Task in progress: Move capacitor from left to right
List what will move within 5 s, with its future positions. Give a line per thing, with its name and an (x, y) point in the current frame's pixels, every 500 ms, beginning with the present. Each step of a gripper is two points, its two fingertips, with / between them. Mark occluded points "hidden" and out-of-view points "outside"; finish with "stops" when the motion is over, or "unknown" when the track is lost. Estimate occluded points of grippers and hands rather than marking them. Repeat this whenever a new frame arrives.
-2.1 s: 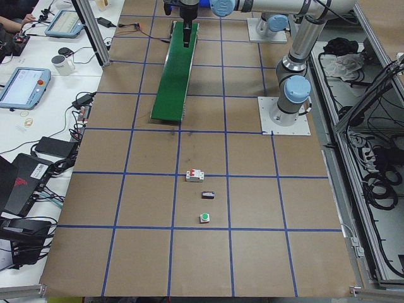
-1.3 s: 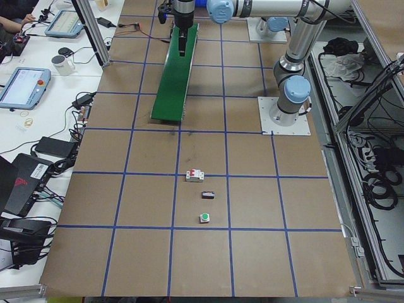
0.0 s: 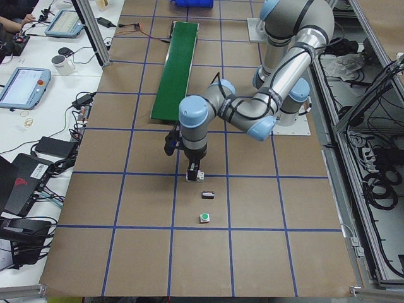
dark cylindrical capacitor: (208, 195) (208, 195) (208, 195) (208, 195) (208, 195) (208, 195) (208, 195) (209, 195) (207, 189) (194, 160) (182, 130)
robot's left gripper: (195, 176)/(199, 157) (194, 203)/(199, 184) (199, 206)/(203, 187) (202, 206)/(206, 187) (203, 203)/(207, 184) (204, 203)/(207, 184) (205, 203)/(207, 185) (206, 199)/(207, 191) (208, 195)/(208, 188) (204, 181)/(205, 174) (181, 140)/(182, 133)

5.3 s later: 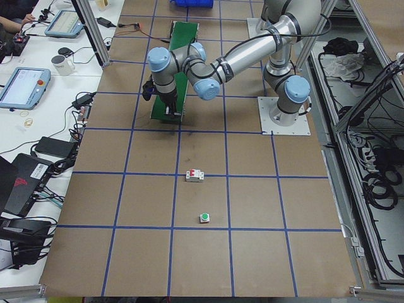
dark cylindrical capacitor: (175, 114) (170, 109) (167, 106) (166, 103) (167, 100) (167, 96) (168, 92) (169, 87) (170, 81) (171, 77) (172, 72)
robot's left gripper: (174, 121)/(175, 115) (169, 112)/(170, 107) (165, 108)/(166, 103) (164, 106)/(166, 101) (164, 107)/(165, 101) (161, 101)/(163, 90) (176, 68)/(177, 56) (185, 51)/(187, 39) (188, 45)/(189, 31) stops
robot's right gripper: outside outside outside outside outside outside (179, 7)/outside (182, 22)/(182, 16) (183, 26)/(183, 21) stops

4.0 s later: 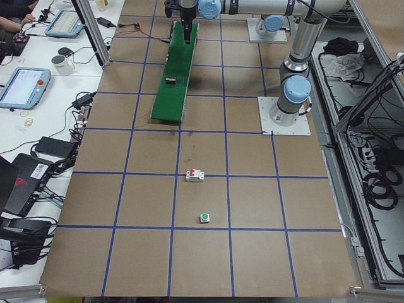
dark cylindrical capacitor: (170, 81) (171, 76) (172, 72) (174, 67) (175, 62) (176, 57) (177, 52) (178, 48) (179, 44) (180, 40) (179, 31)
robot's right gripper: (183, 26)/(183, 21) (183, 26)/(182, 21) (183, 26)/(183, 22) (183, 29)/(183, 24) (183, 29)/(183, 24) (182, 30)/(182, 25) (180, 33)/(180, 27) (180, 37)/(181, 30) (181, 40)/(182, 33) stops

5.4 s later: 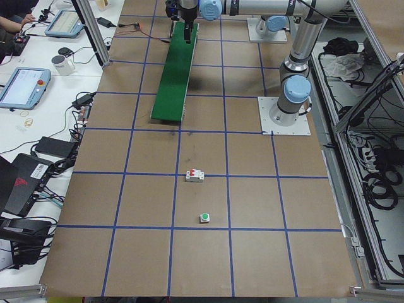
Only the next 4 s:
robot's right gripper: (176, 19)/(176, 16) outside outside outside outside outside outside outside outside

